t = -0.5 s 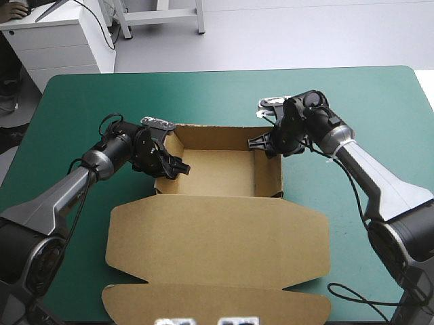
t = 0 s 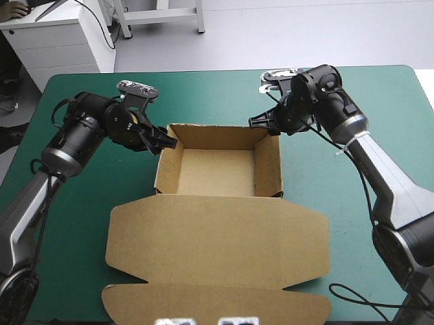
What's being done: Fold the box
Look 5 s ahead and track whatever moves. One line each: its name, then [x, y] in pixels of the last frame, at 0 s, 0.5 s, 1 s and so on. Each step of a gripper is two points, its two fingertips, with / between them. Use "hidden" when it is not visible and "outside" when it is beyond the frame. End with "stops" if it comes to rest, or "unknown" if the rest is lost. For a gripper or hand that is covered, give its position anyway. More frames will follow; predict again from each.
brown cardboard box: [218, 234] [218, 234] [218, 234] [221, 235] [246, 228] [307, 211] [356, 201] [371, 203] [387, 205] stops
left gripper: [153, 148]/[158, 151] [139, 178]/[144, 180] [125, 207]/[131, 210] [116, 236]/[122, 239] [112, 246]/[116, 249] [111, 250]/[115, 252] stops
right gripper: [271, 135]/[276, 133] [271, 147]/[280, 145] [271, 160]/[285, 158] [273, 167]/[283, 165] [298, 160]/[303, 158] [373, 153]/[378, 153] [425, 152]/[431, 154] outside outside [388, 231]/[393, 227] [375, 254]/[380, 250]

